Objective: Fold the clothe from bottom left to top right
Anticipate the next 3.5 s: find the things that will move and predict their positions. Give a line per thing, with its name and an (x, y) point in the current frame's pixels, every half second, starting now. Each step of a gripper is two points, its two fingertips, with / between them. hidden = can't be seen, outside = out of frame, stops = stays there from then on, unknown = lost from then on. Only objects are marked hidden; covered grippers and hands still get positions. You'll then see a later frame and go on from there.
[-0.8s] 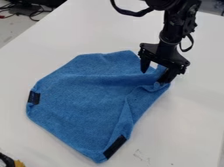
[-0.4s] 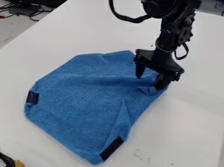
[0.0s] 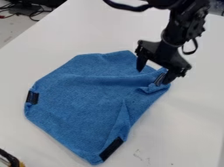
blue cloth: (92, 100) (92, 100) (92, 100) (92, 100) (93, 100) (94, 96) (96, 103) (97, 107)
black robot gripper: (139, 71)/(164, 84) (111, 116)/(143, 125) (93, 148)/(127, 155) (93, 162)/(114, 166) (103, 165)/(111, 166) (106, 148)/(112, 149) outside outside

